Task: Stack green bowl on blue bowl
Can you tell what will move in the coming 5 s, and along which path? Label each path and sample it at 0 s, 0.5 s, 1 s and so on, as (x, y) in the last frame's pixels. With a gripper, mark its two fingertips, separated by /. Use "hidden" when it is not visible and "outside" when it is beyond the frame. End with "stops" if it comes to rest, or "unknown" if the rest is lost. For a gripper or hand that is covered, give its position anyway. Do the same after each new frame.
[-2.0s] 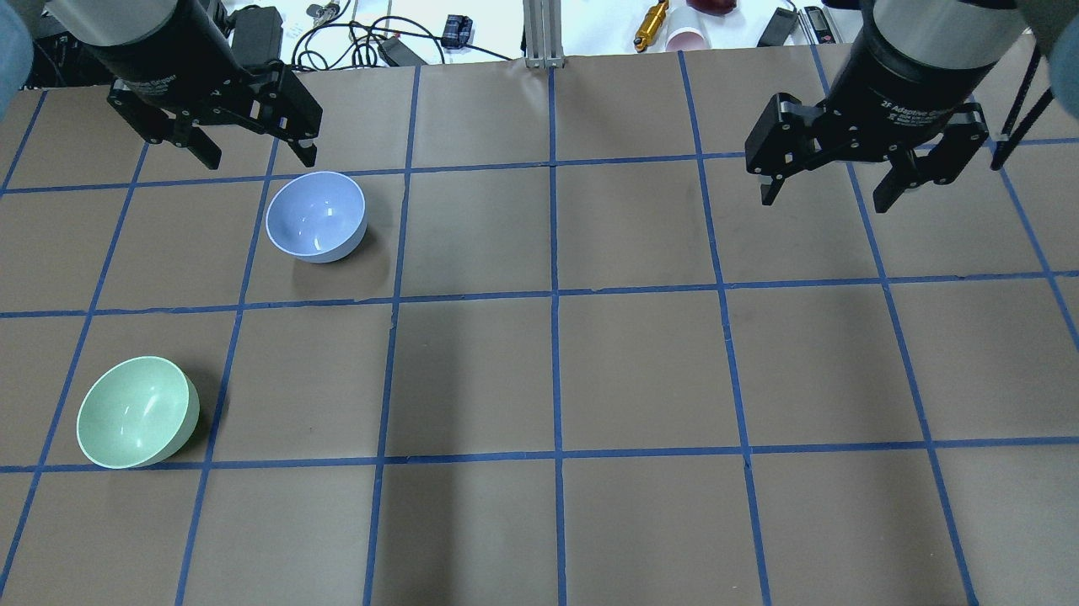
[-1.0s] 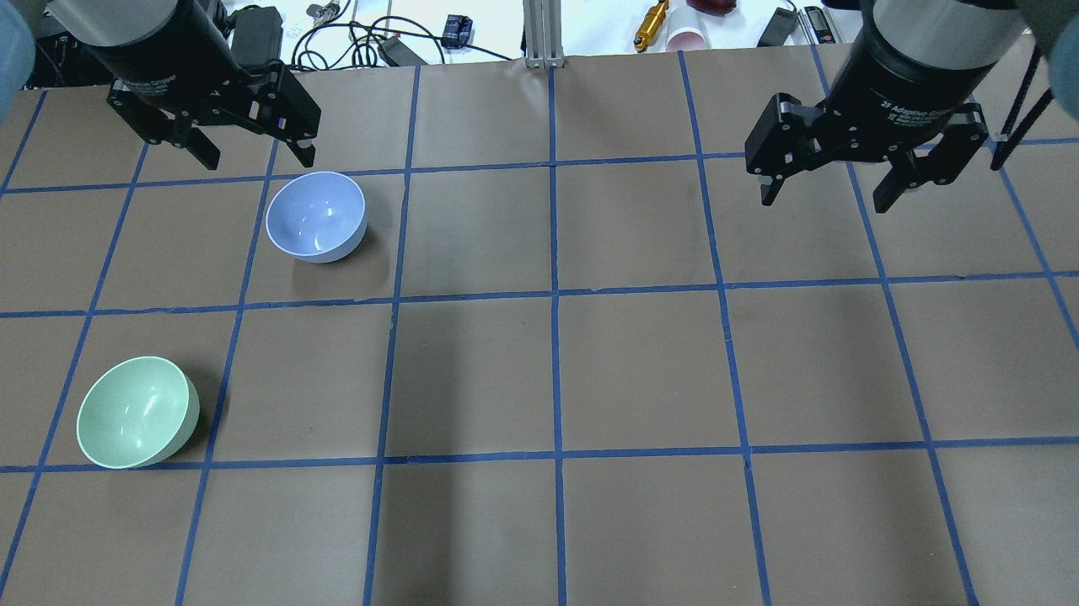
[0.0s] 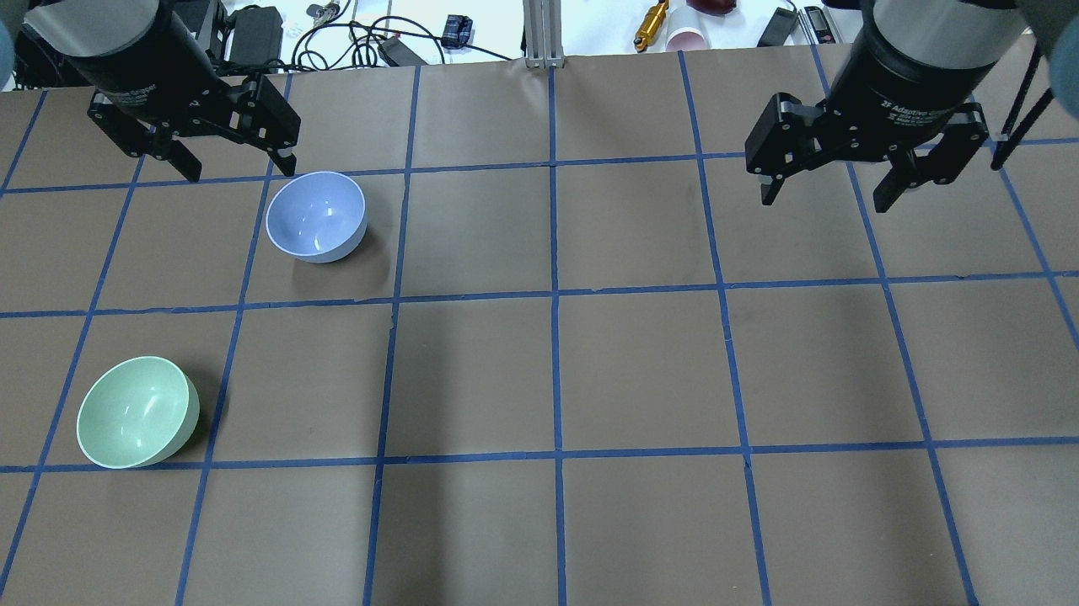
robot's left gripper: (200, 175)/(288, 169) (137, 190)/(222, 179) (68, 234)/(147, 218) (27, 290)/(98, 277) (14, 339)/(78, 328) (19, 379)/(78, 371) (53, 395)/(108, 393) (63, 414)/(117, 412) (74, 423)/(126, 421) (83, 427)/(133, 424) (86, 426)/(135, 424)

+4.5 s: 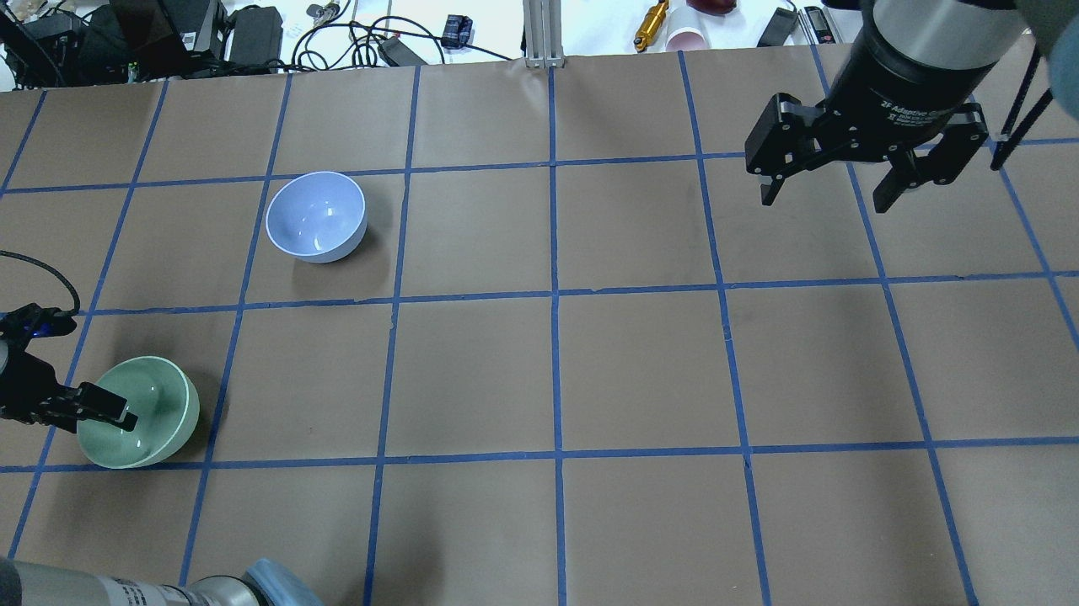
green bowl: (138, 412) (138, 412) (138, 412) (137, 413) (135, 414) (134, 414) (136, 413) (149, 393) (173, 332) (196, 272) (226, 212)
robot's left gripper: (82, 426)/(133, 424) (86, 426)/(135, 423) (95, 428)/(136, 426) (114, 428)/(127, 428) (117, 427)/(124, 427) (117, 426)/(124, 426) (115, 425)/(121, 425) (119, 424)/(124, 423) (122, 394)/(128, 392) (142, 313)/(148, 312) (201, 239)/(207, 237)

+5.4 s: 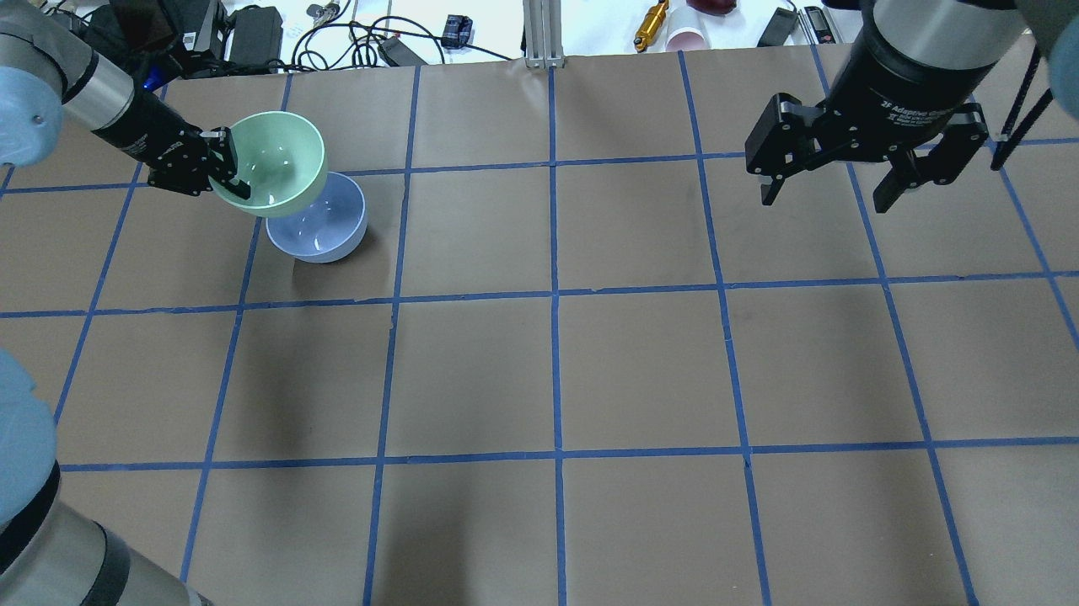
green bowl: (270, 163) (285, 164) (295, 169) (295, 182) (308, 205) stops
robot's left gripper: (241, 196)/(246, 193) (263, 189)/(268, 187) (266, 197)/(271, 195) (265, 213)/(271, 210) (262, 215)/(268, 212) (245, 212)/(290, 194) (254, 183)/(314, 167) (287, 150)/(359, 140) (239, 163)/(329, 156) (207, 186)/(294, 177) (208, 179)/(296, 172)

